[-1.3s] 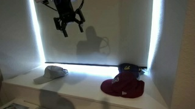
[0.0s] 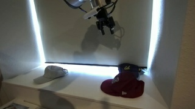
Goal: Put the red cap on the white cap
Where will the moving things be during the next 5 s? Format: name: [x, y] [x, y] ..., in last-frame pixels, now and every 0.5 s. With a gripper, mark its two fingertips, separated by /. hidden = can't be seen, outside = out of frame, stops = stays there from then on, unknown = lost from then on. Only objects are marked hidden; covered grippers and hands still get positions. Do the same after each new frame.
red baseball cap: [123, 86] [123, 86] [123, 86] [123, 86] [123, 86] [123, 87] [123, 87] [123, 87] [123, 87] [127, 76] [132, 63]
gripper: [113, 34]/[104, 35] [117, 36]/[109, 36] [120, 61]/[113, 60] [120, 63]/[115, 62] [125, 74]/[122, 72] [124, 79]/[121, 77] [124, 80]/[121, 78] [124, 80]/[121, 77] [123, 80]/[122, 78] [127, 75]/[127, 75] [130, 56]/[129, 56]

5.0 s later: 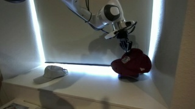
red baseball cap: [132, 63] [107, 62] [95, 60] [83, 58] [78, 55] [79, 51] [79, 47] [68, 45] [57, 51] [58, 54] [59, 60]
gripper: [130, 56]/[129, 56] [104, 56]/[104, 56] [91, 56]/[91, 56] [77, 55]/[77, 55] [72, 52]/[72, 52] [93, 46]/[92, 47] [83, 41]/[83, 42] [63, 39]/[62, 40] [49, 48]/[48, 48] [51, 52]/[51, 53] [54, 52]/[54, 53]

